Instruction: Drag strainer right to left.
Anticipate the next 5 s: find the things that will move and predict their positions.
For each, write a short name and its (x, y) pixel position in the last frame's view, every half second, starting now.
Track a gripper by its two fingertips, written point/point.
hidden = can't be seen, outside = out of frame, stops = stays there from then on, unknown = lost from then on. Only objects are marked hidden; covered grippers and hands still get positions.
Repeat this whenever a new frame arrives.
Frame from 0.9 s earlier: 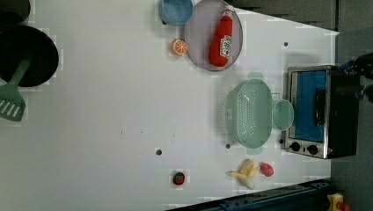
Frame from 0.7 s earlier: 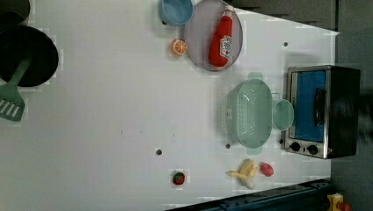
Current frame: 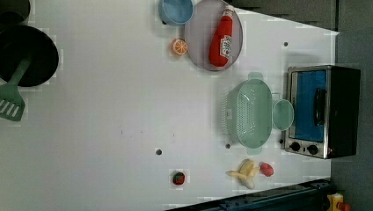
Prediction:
green oval strainer: (249, 114) (249, 114) (249, 114) (248, 114) (239, 112) (227, 111) (217, 112) (204, 110) (187, 106) (170, 107) (155, 106)
black two-finger gripper: outside (261, 113)/(274, 135) (248, 103)/(256, 126) (239, 99)/(240, 124) (227, 100)/(228, 127) (214, 101)/(216, 128) (202, 101)/(204, 131) (187, 96)/(188, 127) (167, 90)/(168, 122) (147, 95)/(149, 126) (129, 92)/(129, 123)

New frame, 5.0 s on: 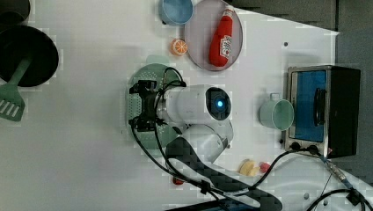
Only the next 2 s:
green oval strainer: (155, 106) (149, 109) (145, 110) stops
black two-finger gripper: (129, 91)/(129, 122) (124, 101)/(126, 132) (133, 111)/(140, 142) (212, 101)/(229, 135) (327, 87)/(336, 122)

